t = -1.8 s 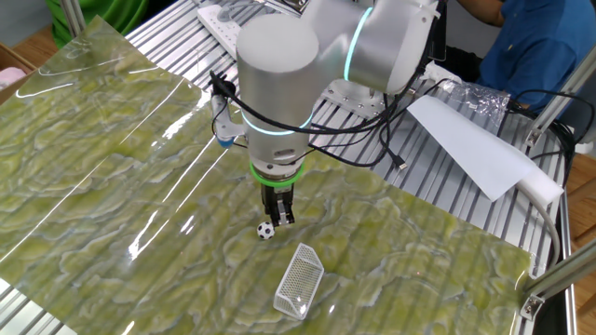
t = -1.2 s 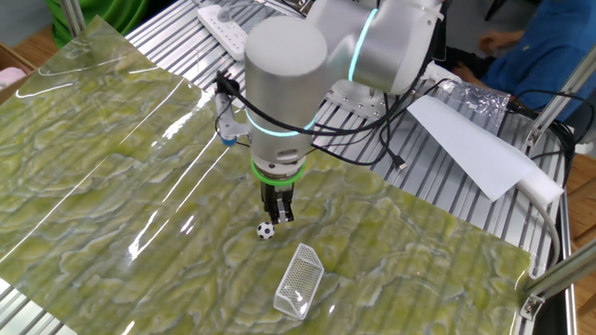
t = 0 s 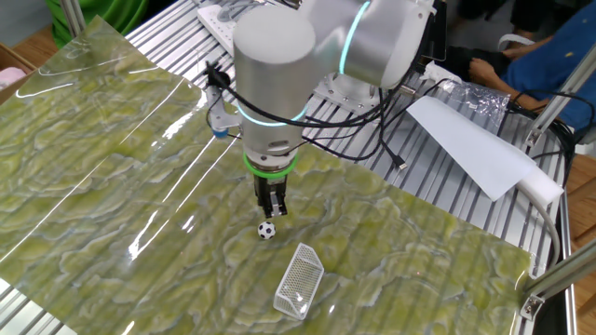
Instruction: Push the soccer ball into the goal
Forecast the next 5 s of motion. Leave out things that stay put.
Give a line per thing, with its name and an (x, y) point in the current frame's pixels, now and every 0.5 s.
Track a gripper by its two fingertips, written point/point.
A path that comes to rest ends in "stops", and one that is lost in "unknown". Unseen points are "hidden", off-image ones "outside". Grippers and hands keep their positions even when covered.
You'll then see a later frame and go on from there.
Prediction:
small black and white soccer ball: (266, 231) (265, 233) (263, 236) (261, 238) (258, 240) (256, 241) (256, 240) (258, 238) (260, 236) (259, 240) (254, 249)
gripper: (268, 214)/(268, 214) (265, 216)/(265, 216) (263, 221)/(263, 221) (267, 227)/(267, 227) (269, 227)/(269, 227) (266, 226)/(266, 226) (265, 226)/(265, 226) (260, 220)/(260, 220) (260, 226)/(260, 226) (263, 227)/(263, 227) (266, 233)/(266, 233)

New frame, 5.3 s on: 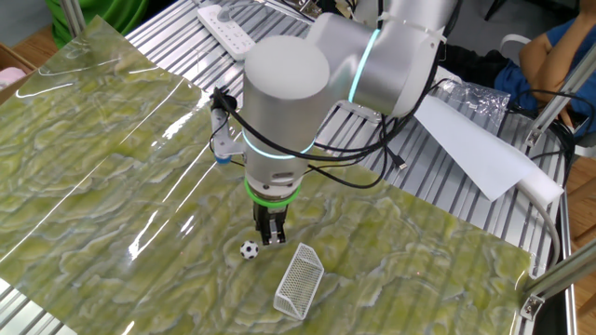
small black and white soccer ball: (249, 249) (250, 251) (250, 252) (250, 252) (251, 258) (253, 271) (254, 277) stops
gripper: (266, 237)/(266, 237) (263, 239)/(263, 239) (261, 232)/(261, 232) (249, 236)/(249, 236) (250, 239)/(250, 239) (254, 244)/(254, 244) (253, 248)/(253, 248) (254, 253)/(254, 253) (254, 260)/(254, 260) stops

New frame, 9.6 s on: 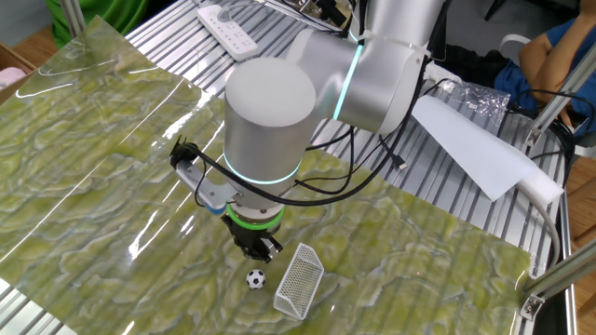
gripper: (249, 255)/(249, 255) (249, 255)/(249, 255) (249, 255)/(249, 255) (248, 255)/(248, 255) (249, 253)/(249, 253) (249, 255)/(249, 255) (247, 257)/(247, 257) (243, 261)/(243, 261) (237, 266)/(237, 266) (239, 268)/(239, 268) (243, 272)/(243, 272)

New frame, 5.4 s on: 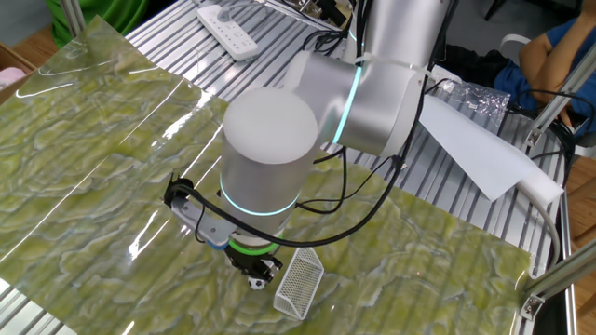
small black and white soccer ball: (257, 280) (263, 285) (270, 291) (267, 298) (266, 303) (267, 313) stops
gripper: (246, 273)/(246, 273) (253, 276)/(253, 276) (265, 280)/(265, 280) (271, 279)/(271, 279) (271, 273)/(271, 273) (267, 274)/(267, 274) (262, 276)/(262, 276) (260, 280)/(260, 280) (244, 285)/(244, 285) (238, 294)/(238, 294) (239, 299)/(239, 299)

